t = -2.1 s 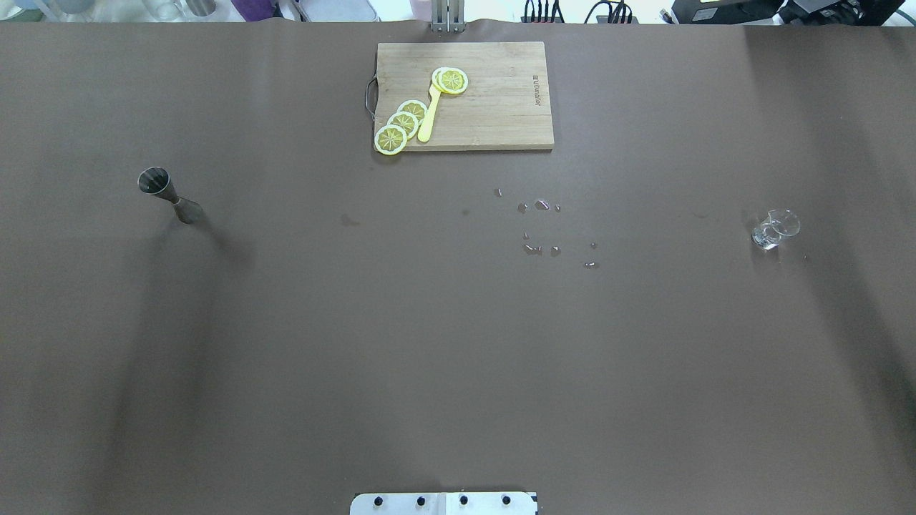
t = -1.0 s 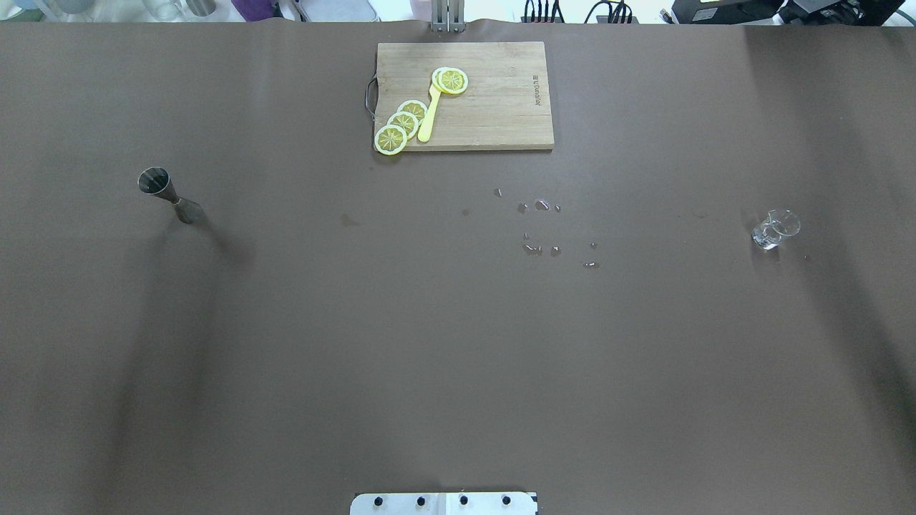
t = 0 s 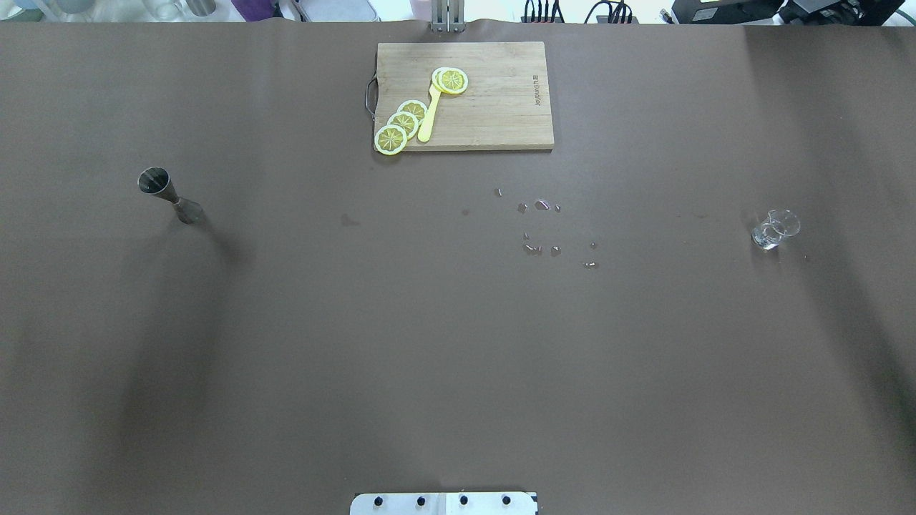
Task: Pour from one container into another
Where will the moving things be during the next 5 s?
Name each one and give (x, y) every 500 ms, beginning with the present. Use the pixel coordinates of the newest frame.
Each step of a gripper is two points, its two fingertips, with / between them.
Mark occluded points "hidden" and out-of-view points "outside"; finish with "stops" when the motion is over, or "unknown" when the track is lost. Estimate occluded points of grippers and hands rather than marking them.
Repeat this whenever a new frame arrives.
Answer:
robot's left gripper: outside outside outside (20, 41)/(76, 38) (113, 48)/(173, 50) (164, 92)/(222, 97) (169, 141)/(226, 147) (149, 160)/(208, 164) (119, 164)/(177, 162) (127, 185)/(181, 180) (126, 189)/(179, 182)
robot's right gripper: outside outside outside outside (915, 211)/outside (906, 219)/outside (876, 245)/outside (878, 274)/(908, 241) (859, 259)/(881, 222) (825, 216)/(848, 179) (789, 215)/(813, 184)

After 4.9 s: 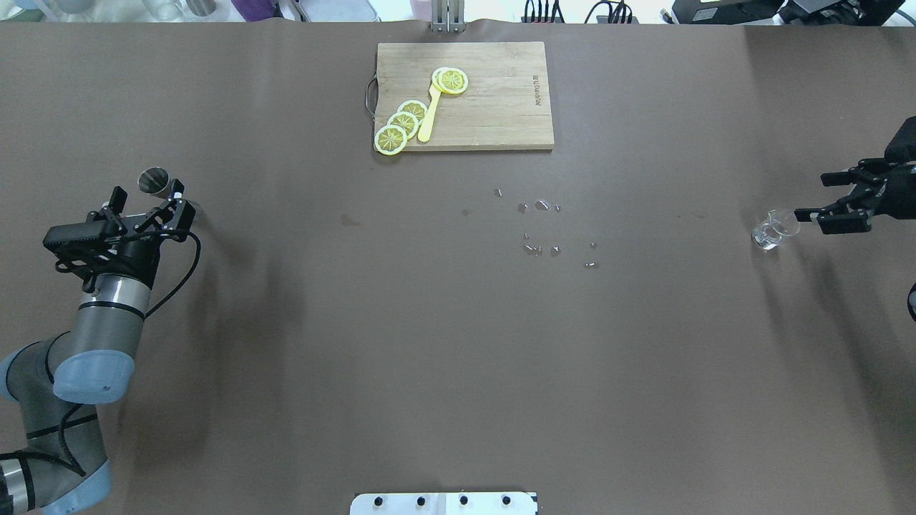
robot's left gripper: (127, 188)/(180, 182) (121, 190)/(174, 182) (118, 193)/(171, 181) (133, 201)/(184, 188) (147, 205)/(197, 193) (150, 207)/(198, 196) (161, 204)/(194, 197) (164, 202)/(191, 196) (164, 201)/(191, 195) (165, 200)/(190, 195) (173, 198)/(186, 196)
robot's right gripper: (798, 214)/(822, 181) (766, 223)/(789, 194) (763, 230)/(786, 199) (763, 237)/(787, 205) (759, 247)/(782, 215) (753, 252)/(776, 220) (755, 253)/(777, 223) (757, 254)/(779, 224) (753, 248)/(774, 220) (753, 245)/(772, 220) (753, 240)/(766, 224)

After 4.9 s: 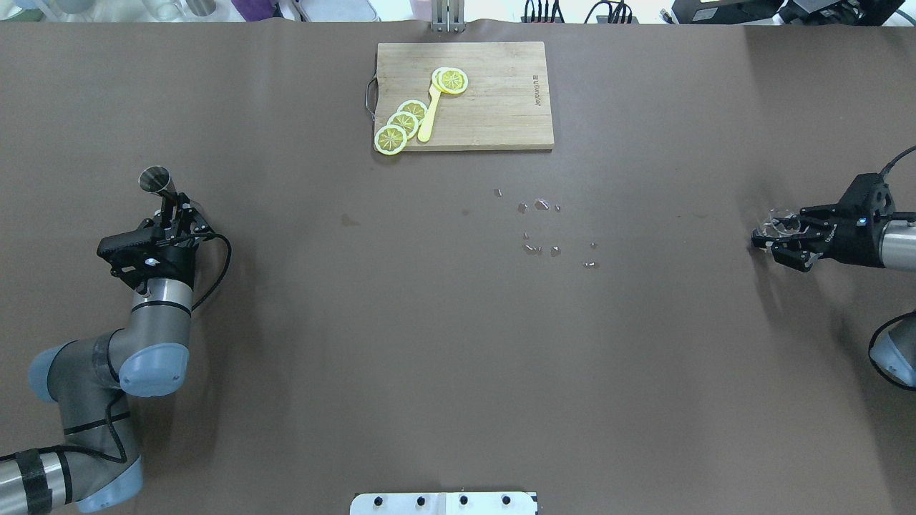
metal jigger: (170, 195) (170, 195) (170, 195) (169, 193) (169, 192) (170, 188) (175, 174) (179, 160) (184, 148) (224, 141) (297, 150)
small clear glass cup: (777, 227) (781, 215) (784, 202) (786, 182) (778, 168) (768, 158) (756, 157) (744, 155) (735, 152) (722, 142) (706, 133)
robot's left gripper: (173, 199)/(186, 196) (169, 195)/(185, 191) (156, 197)/(196, 188) (151, 194)/(200, 182) (144, 182)/(192, 170) (157, 180)/(194, 170) (178, 175)/(188, 172) (186, 162)/(196, 159) (200, 141)/(211, 140) (244, 145)/(256, 147) (327, 157)/(337, 164)
robot's right gripper: (753, 240)/(766, 224) (755, 237)/(767, 219) (757, 230)/(768, 210) (760, 202)/(770, 182) (750, 185)/(758, 164) (745, 181)/(750, 158) (736, 184)/(739, 160) (722, 186)/(723, 162) (711, 179)/(711, 154) (696, 168)/(695, 142) (677, 159)/(676, 133)

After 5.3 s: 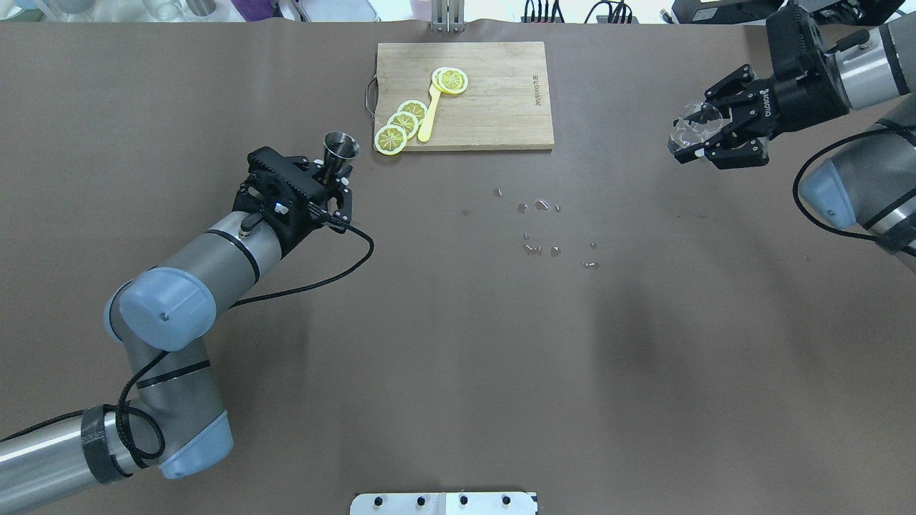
metal jigger: (341, 156) (437, 197) (477, 212) (503, 191) (521, 182) (536, 183) stops
small clear glass cup: (697, 127) (671, 127) (662, 129) (651, 127) (633, 126) (620, 123) (609, 130) (597, 153) (585, 175) (574, 180) (566, 178)
robot's left gripper: (379, 184)/(387, 193) (440, 209)/(445, 220) (475, 219)/(479, 230) (503, 197)/(506, 208) (518, 189)/(521, 200) (532, 191)/(534, 203) stops
robot's right gripper: (667, 156)/(666, 129) (651, 157)/(649, 130) (644, 161)/(643, 134) (632, 159)/(632, 132) (615, 160)/(615, 132) (603, 159)/(603, 131) (596, 166)/(596, 139) (586, 190)/(586, 163) (583, 213)/(583, 185) (578, 217)/(578, 190) (573, 211)/(574, 183)

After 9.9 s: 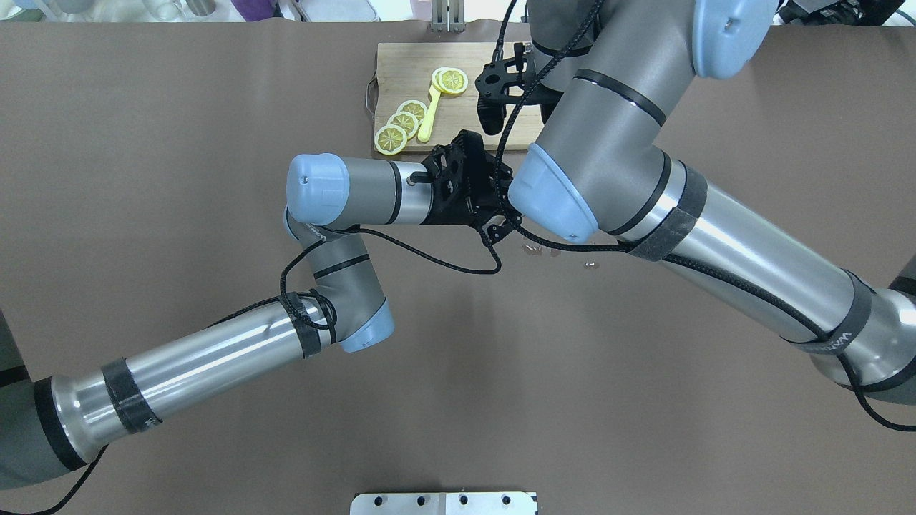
metal jigger: hidden hidden hidden (535, 185) (534, 181) (517, 155) (463, 134) (409, 114) (334, 97) (258, 110) (220, 129)
small clear glass cup: hidden hidden hidden (570, 167) (588, 160) (671, 131) (747, 158) (823, 186) (892, 217) (902, 230) (890, 245)
robot's left gripper: (538, 196)/(540, 207) (538, 196)/(540, 207) (538, 196)/(540, 207) (537, 195)/(540, 206) (534, 191)/(537, 202) (517, 165)/(521, 176) (469, 127)/(475, 137) (405, 106)/(414, 114) (342, 99)/(351, 105) (274, 110)/(283, 114) (233, 126)/(243, 130)
robot's right gripper: (582, 207)/(581, 180) (582, 206)/(581, 179) (587, 203)/(585, 175) (596, 206)/(593, 177) (612, 189)/(609, 161) (671, 171)/(669, 143) (746, 186)/(741, 157) (831, 225)/(825, 194) (869, 244)/(869, 215) (879, 252)/(882, 225) (871, 263)/(875, 236)

